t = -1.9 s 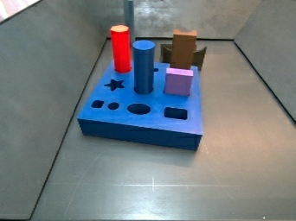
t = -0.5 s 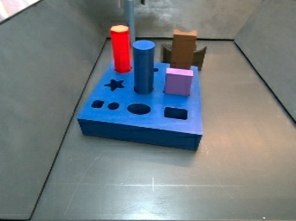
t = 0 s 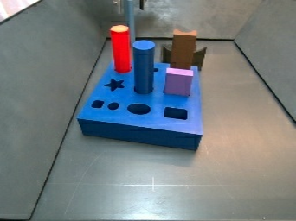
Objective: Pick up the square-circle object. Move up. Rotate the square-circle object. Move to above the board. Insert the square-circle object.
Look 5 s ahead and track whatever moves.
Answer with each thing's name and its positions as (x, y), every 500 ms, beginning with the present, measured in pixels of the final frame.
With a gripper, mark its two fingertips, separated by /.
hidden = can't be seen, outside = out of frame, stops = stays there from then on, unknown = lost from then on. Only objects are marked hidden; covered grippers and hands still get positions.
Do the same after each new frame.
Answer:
gray-blue square-circle peg: (130, 24) (130, 24) (130, 24) (132, 24) (132, 20) (133, 14) (133, 7) (133, 5) (131, 6) stops
gripper: (142, 10)/(121, 13) (143, 10)/(122, 12) (142, 11)/(120, 14) (136, 12)/(126, 13) (137, 12)/(128, 13) (138, 5)/(128, 7) outside outside outside stops

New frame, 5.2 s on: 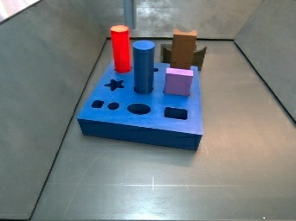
gray-blue square-circle peg: (129, 4) (129, 4) (129, 4) (129, 4) (129, 5) (130, 5) (130, 6) (130, 6) (130, 8) (129, 13) (129, 23)
gripper: outside outside outside outside outside outside outside outside outside outside (123, 14)/(137, 15)

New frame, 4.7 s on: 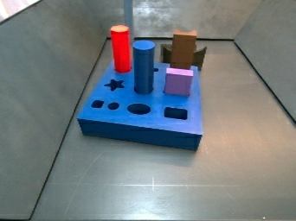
gray-blue square-circle peg: (129, 18) (129, 27) (130, 35) stops
gripper: outside (124, 24)/(138, 24) (118, 28)/(147, 28) (115, 6)/(147, 6) (114, 4)/(145, 2) (116, 6)/(143, 1) (119, 7)/(139, 0) (125, 8)/outside (130, 8)/outside (136, 8)/(124, 0) (141, 7)/(119, 1)

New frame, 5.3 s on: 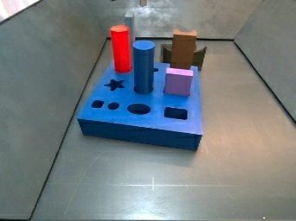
gray-blue square-circle peg: (130, 35) (130, 35) (130, 35) (130, 35) (127, 34) (120, 14) (117, 5) (116, 2) (124, 0) (129, 0) (125, 0)
gripper: (143, 6)/(117, 2) (145, 5)/(114, 3) (145, 8)/(113, 7) (145, 28)/(115, 27) (136, 29)/(123, 29) (129, 4)/(114, 5) outside outside outside outside outside

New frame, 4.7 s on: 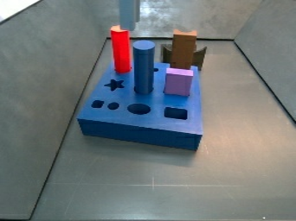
gray-blue square-circle peg: (129, 0) (122, 0) (114, 9) (115, 21) (113, 28) (103, 50) (97, 64) (99, 66) (99, 69) (92, 77) (88, 86)
blue board with shaped holes: (144, 104) (144, 104) (144, 104) (144, 104) (144, 104) (144, 104) (144, 104) (144, 104) (144, 104) (139, 105) (134, 107)
red hexagonal peg: (121, 49) (121, 49) (121, 49) (121, 49) (121, 49) (121, 49) (121, 49) (121, 49) (121, 49) (118, 49) (114, 50)
blue cylinder peg: (144, 67) (144, 67) (144, 67) (144, 67) (144, 67) (144, 67) (144, 67) (144, 67) (144, 67) (139, 68) (134, 69)
purple rectangular block: (179, 82) (179, 82) (179, 82) (179, 82) (179, 82) (179, 82) (179, 82) (179, 82) (179, 82) (175, 83) (169, 85)
brown arch peg: (183, 52) (183, 52) (183, 52) (183, 52) (183, 52) (183, 52) (183, 52) (183, 52) (183, 52) (180, 53) (176, 54)
gripper: outside outside outside outside (112, 6)/outside (101, 37)/(109, 28) (92, 61)/(101, 51) (97, 62)/(104, 53) (96, 63)/(103, 53) (84, 76)/(93, 66) (84, 87)/(92, 76)

